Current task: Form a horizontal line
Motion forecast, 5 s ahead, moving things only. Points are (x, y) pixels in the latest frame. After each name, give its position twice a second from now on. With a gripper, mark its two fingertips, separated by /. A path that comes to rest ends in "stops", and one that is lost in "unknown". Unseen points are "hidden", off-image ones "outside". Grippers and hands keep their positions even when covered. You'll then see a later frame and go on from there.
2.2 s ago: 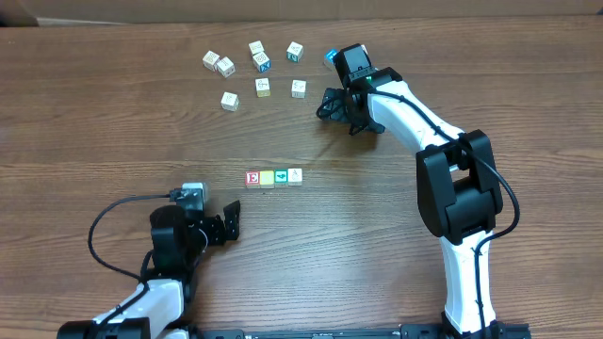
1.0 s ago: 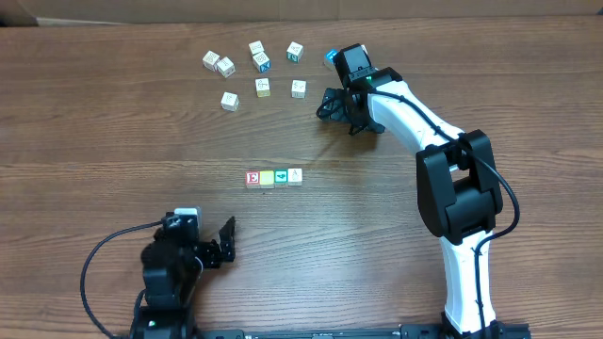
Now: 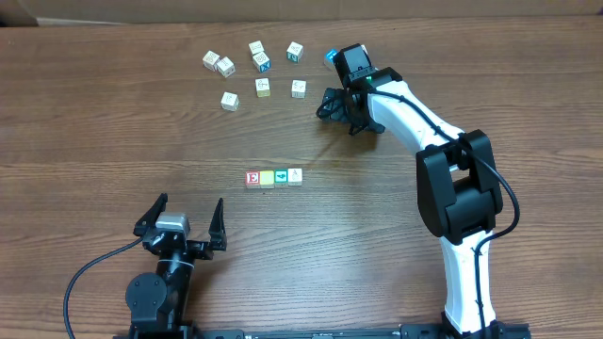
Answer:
robot's right gripper: (330, 112)/(369, 121) (330, 112)/(369, 121) (330, 112)/(369, 121) (330, 112)/(369, 121) (330, 112)/(369, 121) (337, 109)/(376, 119) (385, 72)/(424, 90) (417, 11)/(463, 36) (418, 46)/(465, 70) (455, 95)/(513, 114) (442, 168)/(497, 183)

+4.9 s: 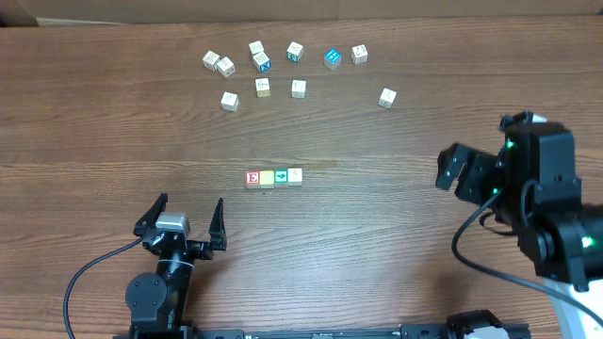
robot's right gripper: (443, 159)/(498, 174) (435, 198)/(488, 211) (432, 210)/(483, 223) (425, 227)/(474, 239) (421, 218)/(468, 230) (416, 184)/(461, 195) (418, 171)/(461, 179) (418, 172)/(461, 180) (418, 174)/(460, 179) (416, 184)/(457, 188) (422, 193)/(465, 200)

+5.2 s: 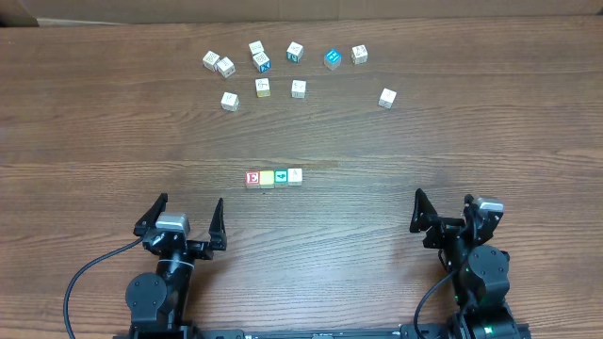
robot's right gripper: (421, 192)/(464, 196) (415, 194)/(460, 189) (418, 193)/(465, 186) stops

